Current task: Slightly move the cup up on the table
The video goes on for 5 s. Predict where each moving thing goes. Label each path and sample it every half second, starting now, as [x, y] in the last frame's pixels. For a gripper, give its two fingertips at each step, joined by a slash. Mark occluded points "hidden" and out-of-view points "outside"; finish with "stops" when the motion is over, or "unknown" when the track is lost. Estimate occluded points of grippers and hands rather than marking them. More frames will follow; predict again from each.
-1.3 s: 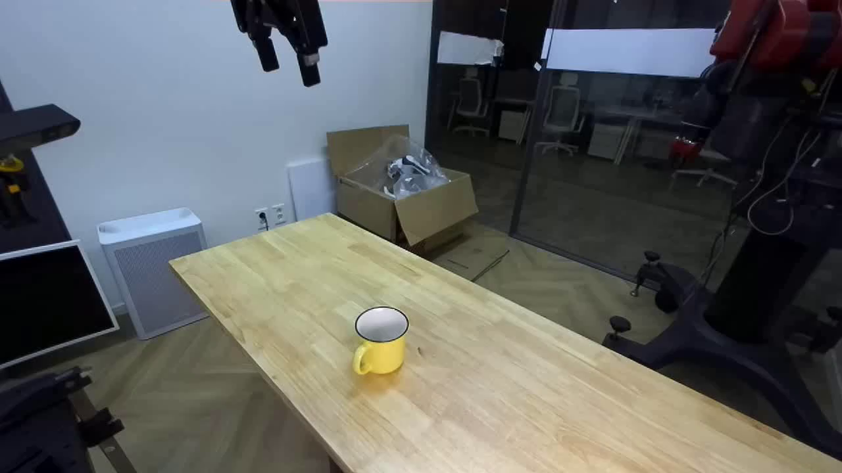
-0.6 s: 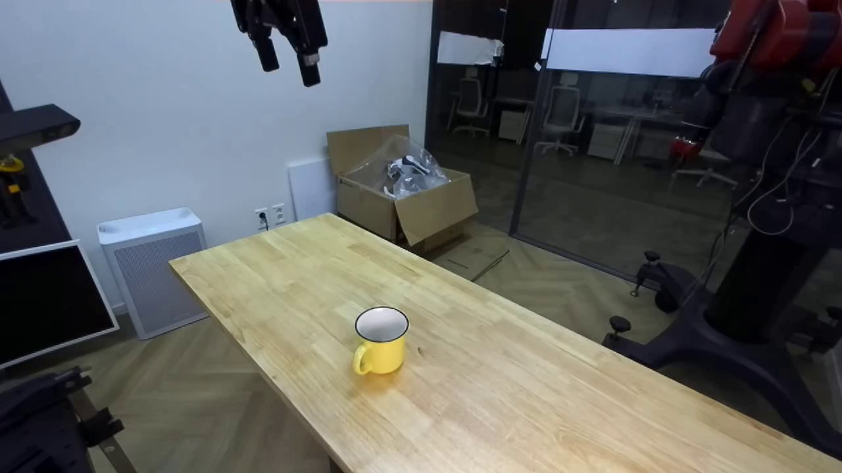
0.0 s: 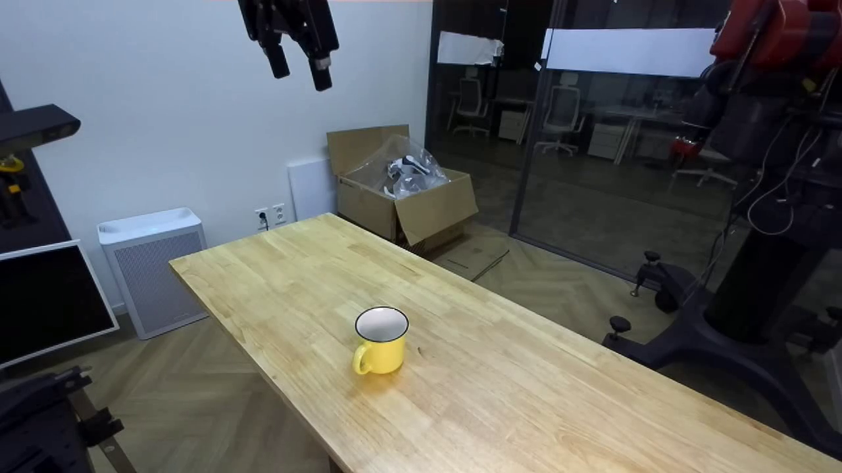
gripper: [325, 87]/[286, 75] [349, 155]/[307, 139] [366, 206]/[322, 191] [380, 232]/[340, 221] [372, 246]/[332, 231] [378, 275]/[338, 262] [377, 303]/[337, 289] [365, 322]/[327, 307] [370, 331]/[331, 317] [377, 338]/[339, 325] [371, 335]/[354, 330]

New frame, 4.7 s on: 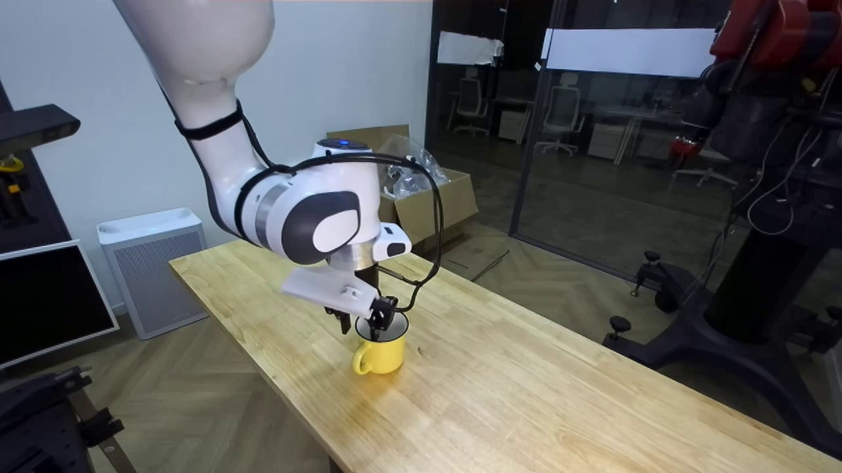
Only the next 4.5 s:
yellow mug: [382, 340] [382, 342] [383, 344] [397, 349] [412, 353] [441, 347] [455, 339] stops
gripper: [375, 338]/[347, 329] [366, 332]/[359, 330] [366, 331]/[361, 329] [368, 336]/[363, 335] [395, 339]/[389, 338] [425, 332]/[420, 331] [438, 325]/[433, 324] [446, 323]/[432, 319] [468, 309]/[433, 302] [472, 301]/[434, 292]

